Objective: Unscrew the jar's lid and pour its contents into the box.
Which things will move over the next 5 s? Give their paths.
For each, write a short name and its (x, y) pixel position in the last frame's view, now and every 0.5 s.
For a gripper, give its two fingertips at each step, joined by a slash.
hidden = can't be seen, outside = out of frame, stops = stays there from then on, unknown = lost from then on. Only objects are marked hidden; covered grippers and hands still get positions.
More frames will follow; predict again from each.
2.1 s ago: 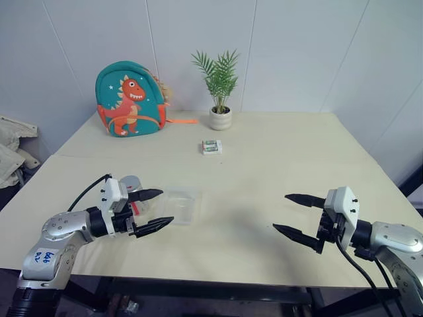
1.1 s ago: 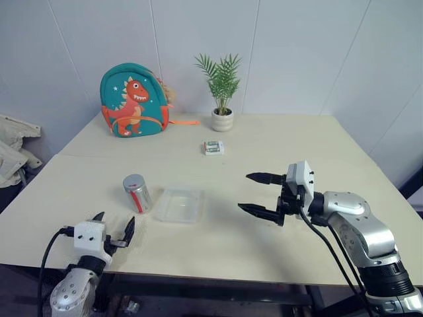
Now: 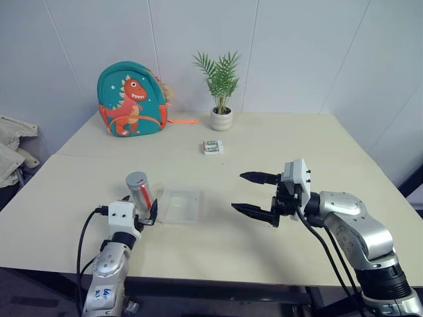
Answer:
silver can-shaped jar: (140, 192) (140, 192) (140, 192) (138, 193) (138, 192) (155, 184) (178, 184) (188, 187) (192, 187) (192, 187) (197, 195)
round grey jar lid: (136, 179) (136, 179) (136, 179) (135, 180) (133, 178) (149, 168) (174, 168) (187, 171) (190, 170) (191, 171) (196, 178)
left gripper: (130, 195)/(157, 199) (128, 185)/(157, 186) (129, 182)/(158, 182) (129, 186)/(151, 185) (130, 184)/(153, 188) (153, 174)/(173, 188) (179, 173)/(194, 191) (190, 176)/(202, 195) (194, 176)/(205, 195) (194, 177)/(206, 195) (201, 184)/(213, 205)
right gripper: (240, 175)/(231, 204) (238, 176)/(231, 206) (238, 177)/(230, 207) (237, 178)/(230, 208) (235, 178)/(228, 207) (232, 174)/(222, 202) (217, 160)/(203, 186) (197, 158)/(178, 178) (194, 159)/(174, 178) (190, 163)/(176, 179) (190, 170)/(184, 189)

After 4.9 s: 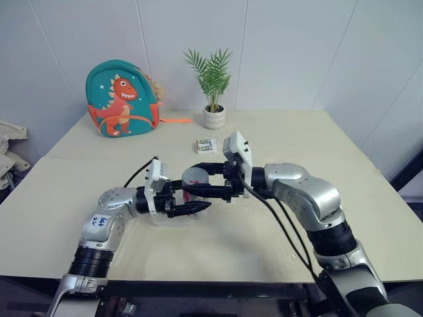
silver can-shaped jar: (196, 193) (202, 201) (201, 200) (200, 197) stops
round grey jar lid: (195, 176) (202, 182) (201, 181) (198, 178) stops
left gripper: (200, 183)/(211, 203) (206, 189)/(217, 213) (205, 188)/(216, 211) (203, 185)/(215, 207) (203, 183)/(216, 205) stops
right gripper: (190, 168)/(182, 188) (190, 175)/(193, 197) (189, 172)/(191, 195) (186, 164)/(186, 191) (184, 158)/(180, 187) (190, 158)/(188, 186) (223, 151)/(218, 174) (206, 154)/(202, 179) (182, 156)/(178, 186) (189, 158)/(184, 185) (195, 159)/(189, 185)

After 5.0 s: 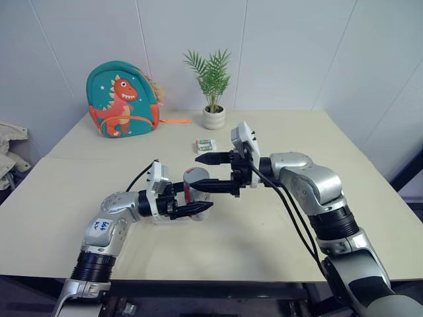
silver can-shaped jar: (197, 195) (196, 194) (196, 194) (197, 193) (197, 194) (197, 195) (198, 195) (196, 195) (192, 191) (188, 177) (170, 172)
round grey jar lid: (196, 176) (196, 176) (194, 176) (196, 176) (196, 176) (196, 176) (196, 176) (208, 139) (270, 182) (277, 200) (272, 203)
left gripper: (200, 183)/(213, 203) (200, 182)/(213, 203) (200, 182)/(212, 203) (200, 182)/(213, 203) (200, 183)/(213, 204) (200, 183)/(213, 204) (200, 183)/(213, 204) (200, 183)/(212, 203) (195, 180)/(208, 197) (188, 168)/(205, 184) (169, 162)/(188, 176)
right gripper: (195, 159)/(189, 185) (200, 160)/(195, 184) (213, 155)/(208, 176) (215, 158)/(214, 180) (196, 168)/(194, 191) (191, 166)/(189, 190) (191, 168)/(188, 186) (207, 132)/(200, 145) (268, 176)/(259, 187) (276, 189)/(266, 202) (263, 174)/(252, 197)

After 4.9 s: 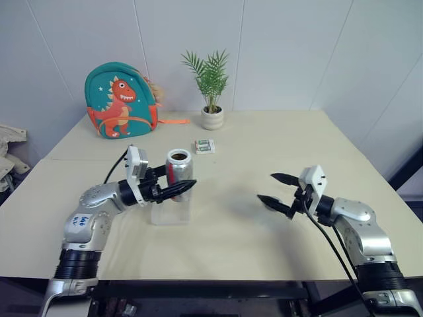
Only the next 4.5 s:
silver can-shaped jar: (180, 176) (131, 157) (135, 159) (139, 161) (127, 152) (116, 143) (97, 151) (85, 175) (85, 187) (88, 192)
left gripper: (180, 166)/(197, 181) (128, 145)/(150, 158) (135, 158)/(146, 149) (144, 167)/(152, 149) (129, 152)/(141, 146) (114, 137)/(131, 143) (88, 146)/(114, 149) (78, 170)/(102, 170) (76, 184)/(105, 184) (76, 192)/(108, 193)
right gripper: (270, 175)/(257, 195) (232, 169)/(231, 203) (233, 173)/(230, 205) (232, 175)/(227, 205) (229, 174)/(223, 203) (227, 174)/(220, 202) (223, 172)/(216, 200) (213, 170)/(207, 199) stops

